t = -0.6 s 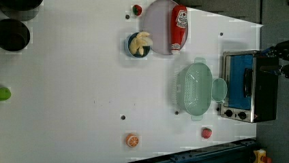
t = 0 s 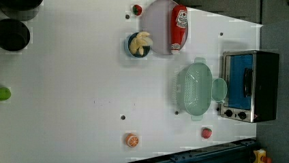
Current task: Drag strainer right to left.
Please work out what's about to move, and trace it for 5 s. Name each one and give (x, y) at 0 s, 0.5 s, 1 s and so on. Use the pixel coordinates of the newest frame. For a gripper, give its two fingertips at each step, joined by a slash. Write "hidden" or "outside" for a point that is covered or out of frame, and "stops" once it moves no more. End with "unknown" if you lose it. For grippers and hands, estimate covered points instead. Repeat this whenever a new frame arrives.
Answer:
green oval strainer: (194, 89) (194, 89) (194, 89) (194, 89) (191, 88) (186, 86) (177, 87) (167, 89) (155, 90) (144, 89) (133, 88)
black robot gripper: outside outside (199, 84)/(206, 102) (189, 77)/(191, 96) (183, 79)/(182, 99) (176, 78)/(177, 98) (167, 77)/(169, 98) (156, 78)/(158, 100) (143, 79)/(145, 101) (130, 78)/(133, 100) (118, 77)/(121, 99)

